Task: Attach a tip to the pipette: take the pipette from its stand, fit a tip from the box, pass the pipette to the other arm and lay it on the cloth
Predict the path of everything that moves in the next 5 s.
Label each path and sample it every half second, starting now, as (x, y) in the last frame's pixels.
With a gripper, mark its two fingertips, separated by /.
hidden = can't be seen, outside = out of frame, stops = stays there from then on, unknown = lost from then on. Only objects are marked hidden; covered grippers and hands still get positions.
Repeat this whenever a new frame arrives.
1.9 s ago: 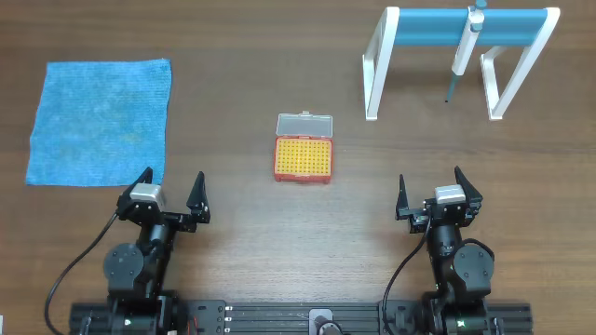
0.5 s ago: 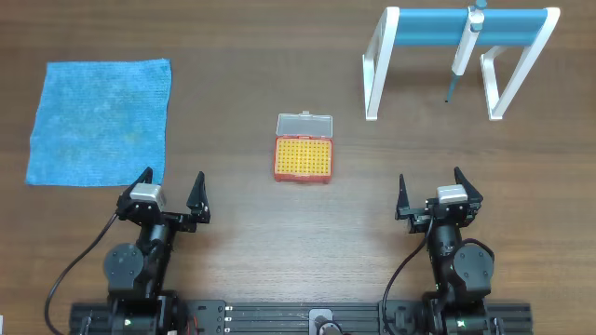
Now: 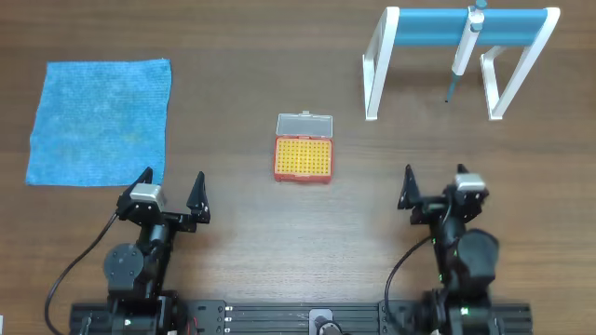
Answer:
white and blue pipette: (467, 48) (467, 48) (467, 48) (464, 48) (461, 48) (458, 47) (461, 46) (442, 48) (317, 95) (271, 122) (281, 128)
robot's right gripper: (410, 164)/(458, 164) (432, 93)/(480, 100) (428, 59)/(476, 60) (428, 50)/(476, 48) (428, 50)/(476, 48) (449, 51)/(454, 51) (451, 48)/(457, 48) (450, 47)/(456, 46) (302, 97)/(306, 93) (256, 114)/(260, 110) (266, 127)/(270, 123)

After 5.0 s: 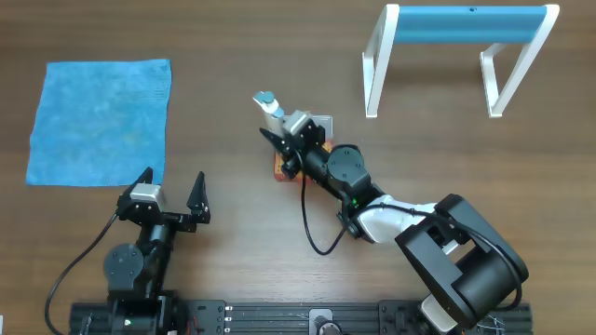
white and blue pipette: (281, 128) (291, 128) (301, 128) (309, 128) stops
robot's right gripper: (266, 127)/(270, 123) (284, 119)/(288, 116) (294, 127)/(299, 123) stops

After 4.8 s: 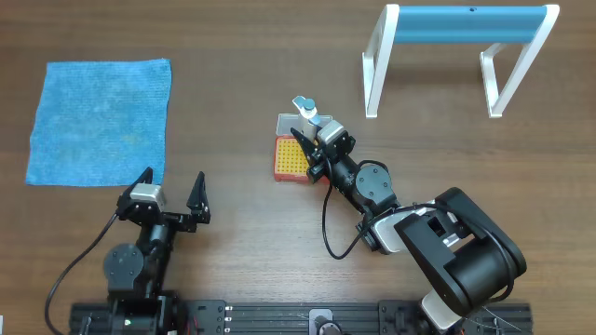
white and blue pipette: (309, 130) (309, 130) (307, 130) (305, 130) (304, 131) (304, 132) (307, 133) (311, 134) (306, 125) (299, 120) (298, 120)
red tip box with clear lid: (304, 149) (304, 149) (303, 150) (303, 151) (303, 152) (303, 152) (305, 154) (309, 157) stops
yellow pipette tip: hidden hidden hidden hidden hidden hidden hidden hidden hidden (323, 195) (311, 200)
robot's right gripper: (297, 126)/(301, 123) (296, 127)/(300, 124) (292, 131)/(296, 128) (292, 131)/(296, 128) (291, 131)/(295, 127) (292, 133)/(296, 129) (292, 133)/(296, 130) (296, 136)/(300, 132) (298, 123)/(303, 119) (286, 126)/(290, 121) (285, 141)/(288, 138)

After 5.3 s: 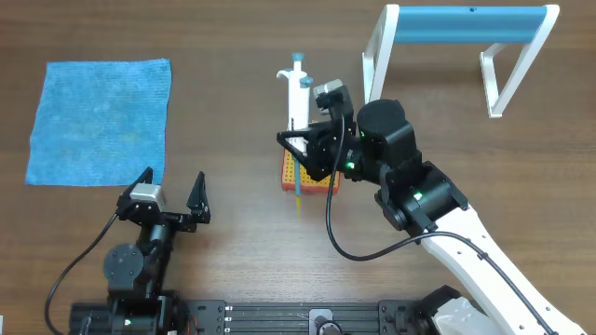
white and blue pipette: (297, 119) (297, 119) (287, 134) (280, 141) (278, 139) (280, 139) (268, 136) (202, 134) (121, 129) (95, 119) (88, 115)
yellow pipette tip: (298, 205) (290, 210) (288, 227) (290, 235) (288, 233) (290, 232) (289, 223) (237, 214) (169, 215) hidden hidden
robot's left gripper: (153, 164)/(201, 169) (204, 177)/(220, 179) (214, 167)/(221, 166) (263, 84)/(265, 89) (304, 98)/(302, 103) (306, 102)/(305, 104) (292, 92)/(292, 92) (210, 116)/(215, 112) (58, 74)/(68, 70) (75, 84)/(84, 84) (100, 80)/(108, 82)
robot's right gripper: (282, 134)/(286, 133) (279, 135)/(282, 134) (270, 151)/(273, 150) (265, 165)/(268, 163) (263, 159)/(265, 157) (266, 160)/(273, 154) (295, 149)/(312, 142) (354, 120)/(367, 116) (357, 121)/(376, 123) (363, 129)/(384, 139) (361, 128)/(383, 141)

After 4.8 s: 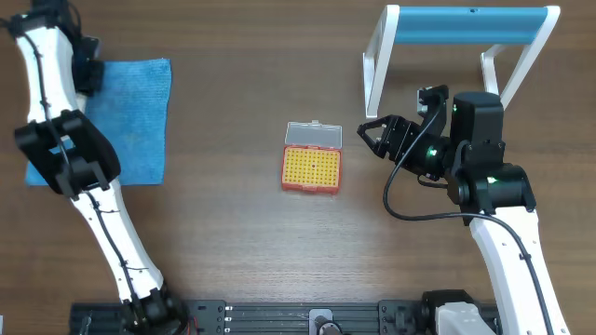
white and blue pipette: (80, 114) (99, 118) (97, 123) (100, 126) (100, 126) (100, 126) (99, 126) (99, 126) (99, 126) (95, 126) (92, 127)
robot's left gripper: (83, 84)/(92, 85) (108, 90)/(116, 90) (103, 94)/(110, 94) (88, 96)/(126, 94) (62, 77)/(107, 71) (76, 79)/(138, 75) (122, 231)/(170, 215) (115, 232)/(163, 215) (115, 233)/(162, 215) (100, 174)/(151, 168) (130, 158)/(179, 157)
robot's right gripper: (361, 129)/(383, 140) (362, 128)/(384, 141) (362, 128)/(384, 141) (362, 128)/(384, 141) (364, 127)/(387, 139) (420, 187)/(455, 185) (418, 243)/(461, 235) (425, 228)/(467, 225) (421, 237)/(461, 235) stops

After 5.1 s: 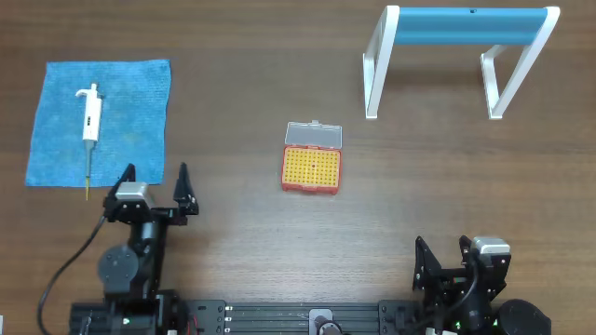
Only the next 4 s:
robot's right gripper: (420, 240)/(459, 238) (420, 240)/(459, 238) (420, 240)/(459, 238) (433, 210)/(478, 205) (414, 174)/(454, 167) (403, 177)/(441, 169) (410, 176)/(448, 169) stops

